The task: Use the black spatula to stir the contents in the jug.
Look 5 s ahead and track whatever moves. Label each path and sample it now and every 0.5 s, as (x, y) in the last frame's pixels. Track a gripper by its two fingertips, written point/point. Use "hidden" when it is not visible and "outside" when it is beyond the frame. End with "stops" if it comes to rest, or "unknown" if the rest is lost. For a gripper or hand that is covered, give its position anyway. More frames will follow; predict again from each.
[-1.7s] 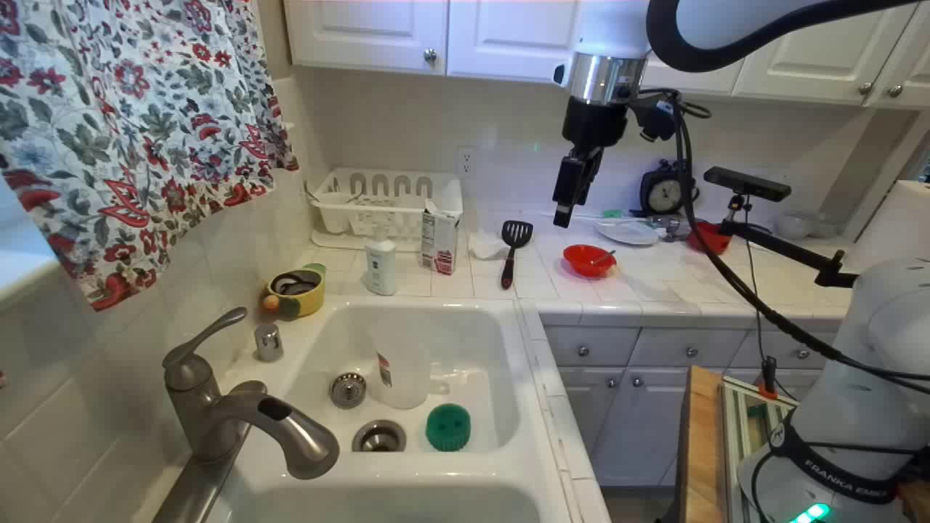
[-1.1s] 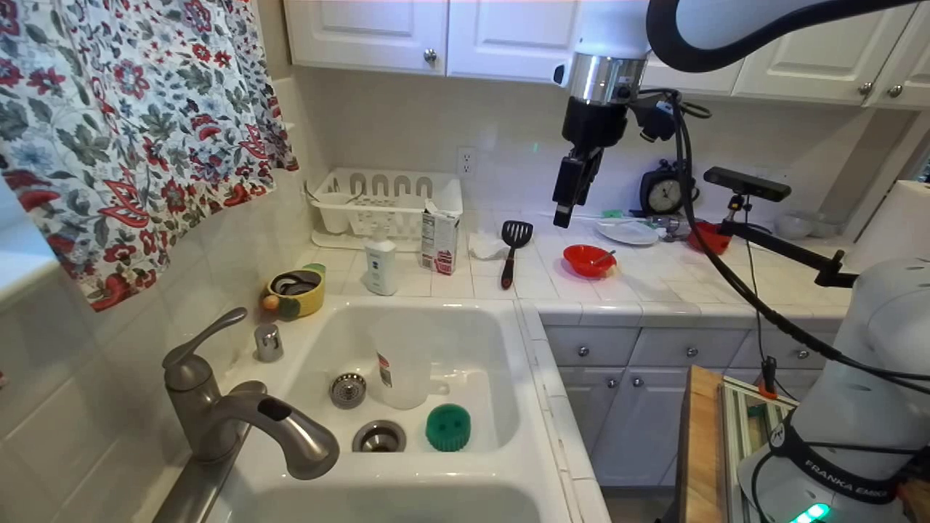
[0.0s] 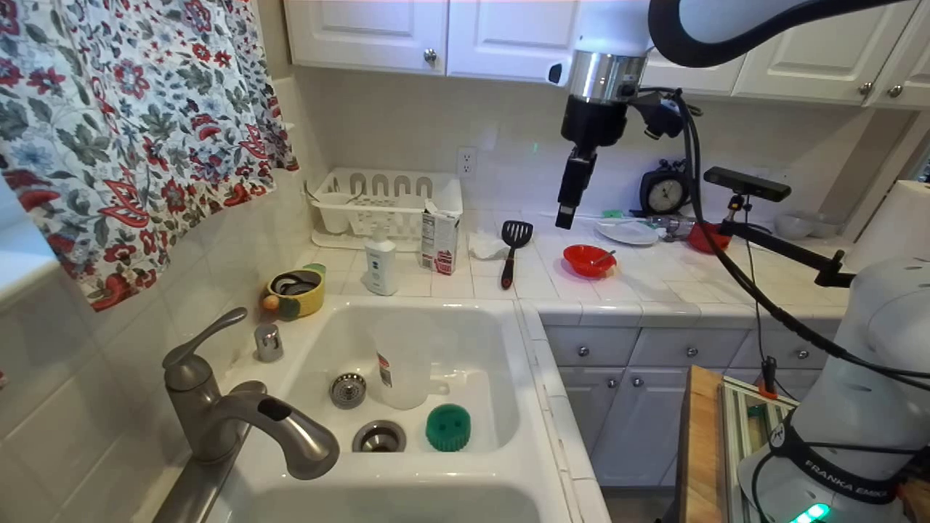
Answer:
gripper: (572, 203)/(562, 225) (565, 184)/(570, 203) (558, 181)/(551, 196) (540, 199)/(517, 210) (541, 219)/(509, 225) (541, 226)/(507, 231) (546, 241)/(511, 243) (544, 261)/(509, 262) (526, 266)/(493, 263) stops

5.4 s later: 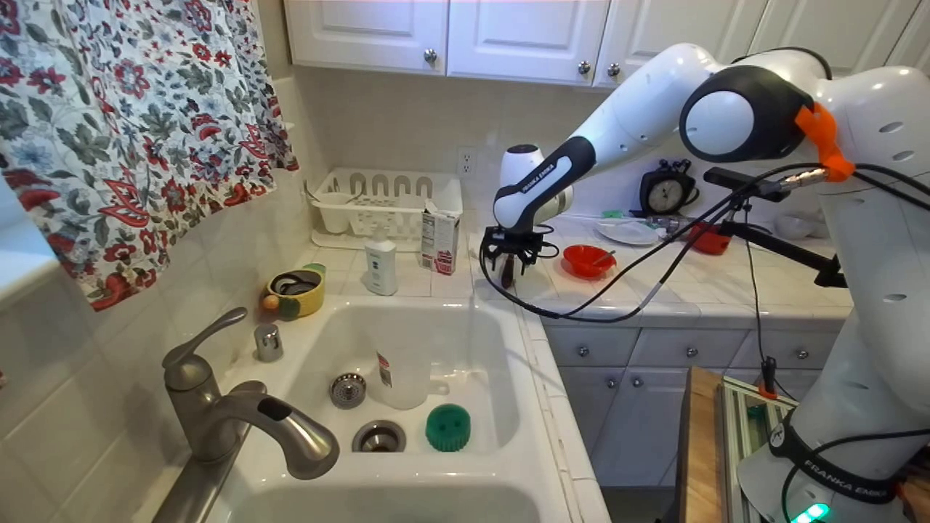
black slotted spatula: (513, 251) (513, 251) (512, 244) (528, 233) (555, 221) (582, 230) (588, 251) (564, 267) (537, 281) (513, 290) (495, 292)
gripper: (522, 272)/(495, 269) (519, 278)/(499, 276) (512, 275)/(501, 274) (524, 246)/(512, 244) (571, 236)/(557, 237) (620, 226)/(606, 230) (647, 229)/(636, 235) (636, 244)/(633, 250) (600, 256)/(601, 262) (588, 257)/(590, 264) (572, 262)/(573, 270)

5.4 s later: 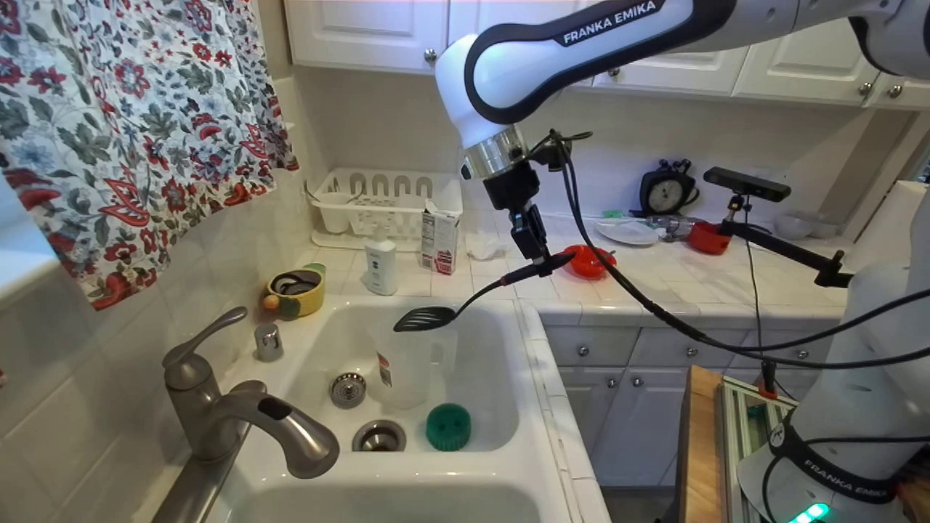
black slotted spatula: (481, 293) (468, 291) (474, 293) (462, 297) (451, 300) (446, 305) (439, 311) (434, 317) (430, 324) (424, 334) (416, 352)
gripper: (548, 265)/(546, 273) (524, 267)/(519, 275) (532, 264)/(527, 273) (516, 272)/(509, 280) (503, 275)/(495, 283) (496, 280)/(487, 287) (487, 288)/(476, 295) (477, 293)/(465, 299) (471, 299)/(459, 305) (466, 304)/(454, 310) (452, 293)/(427, 303)

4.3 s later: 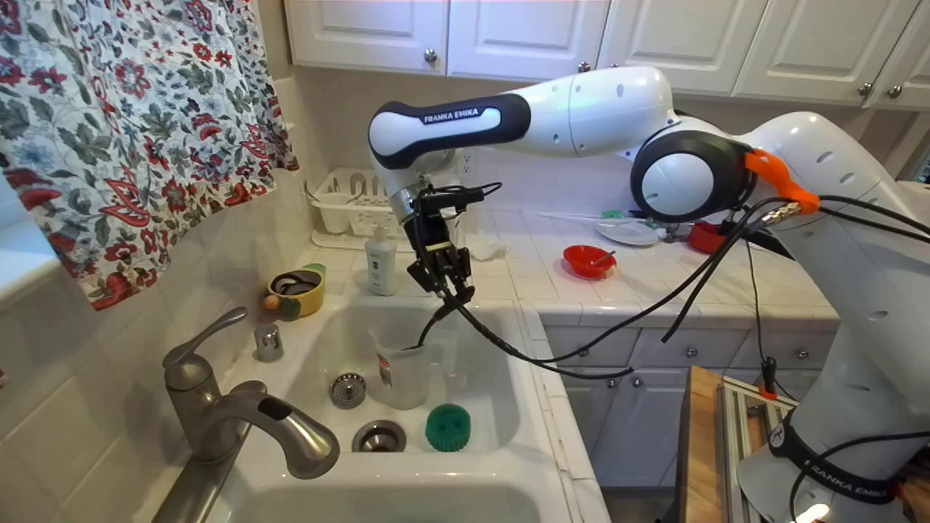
black slotted spatula: (427, 328) (419, 346) stops
gripper: (468, 303)/(455, 309) (459, 301)/(440, 309) (437, 264)/(403, 274) (442, 226)/(413, 236) (472, 225)/(453, 239) (481, 229)/(464, 244) (489, 244)/(475, 261) (487, 272)/(476, 293) (472, 288)/(459, 314) (471, 288)/(456, 313) (467, 287)/(446, 311)

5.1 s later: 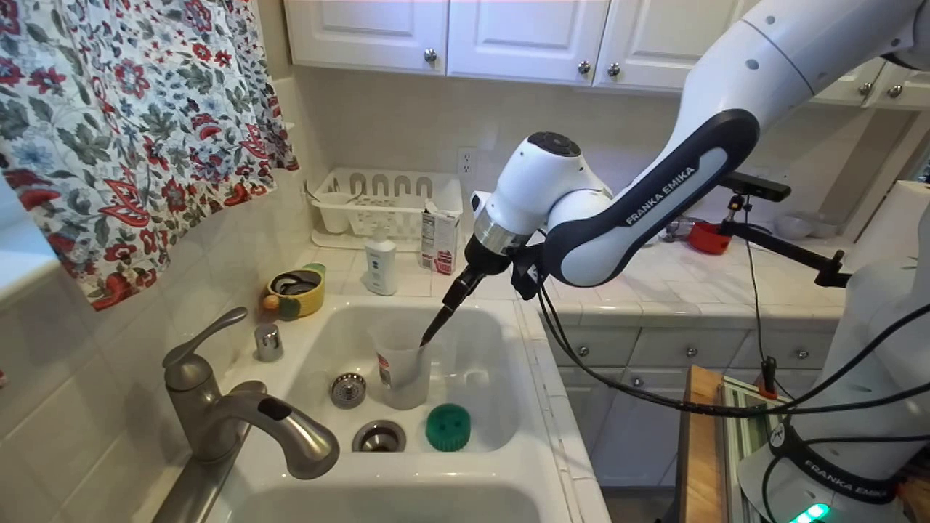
black slotted spatula: (416, 352) (416, 352) (416, 352) (416, 351) (417, 350) (416, 337) (413, 331) (409, 333) (403, 336) stops
gripper: (468, 288)/(447, 312) (463, 300)/(439, 324) (452, 303)/(433, 320) (446, 311)/(434, 322) (444, 311)/(434, 320) (437, 286)/(427, 293) (418, 285)/(408, 292) (416, 297)/(407, 305) (417, 277)/(408, 284) (403, 296)/(393, 303) (414, 297)/(406, 304)

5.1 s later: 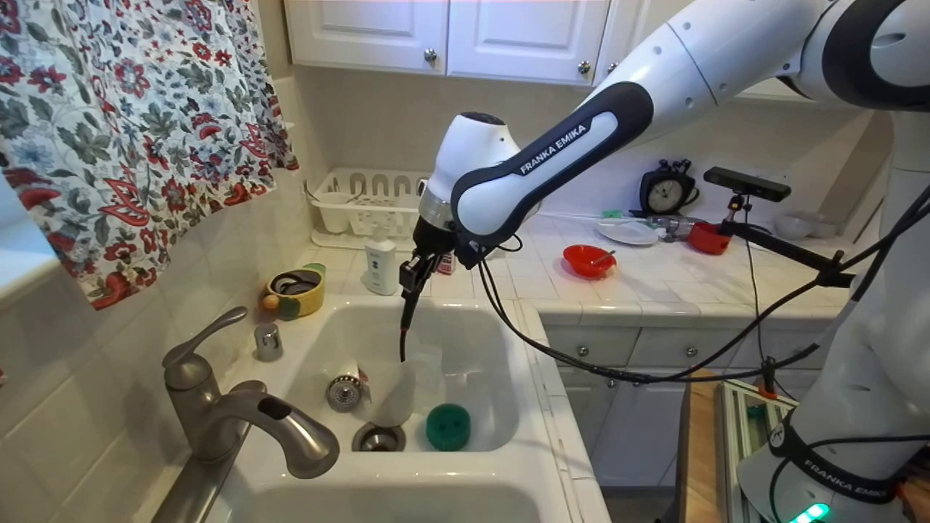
clear plastic jug: (391, 382) (390, 385) (388, 388) (398, 381) (392, 379) (395, 379) (395, 381) (385, 390) (382, 401) (395, 386) (386, 400)
gripper: (416, 291)/(407, 298) (401, 285)/(392, 292) (417, 308)/(409, 315) (431, 286)/(423, 293) (412, 286)/(404, 293) (434, 298)/(426, 305) (428, 270)/(420, 277) (409, 289)/(401, 295) (427, 288)/(420, 294) (421, 270)/(414, 277) (408, 284)/(401, 291)

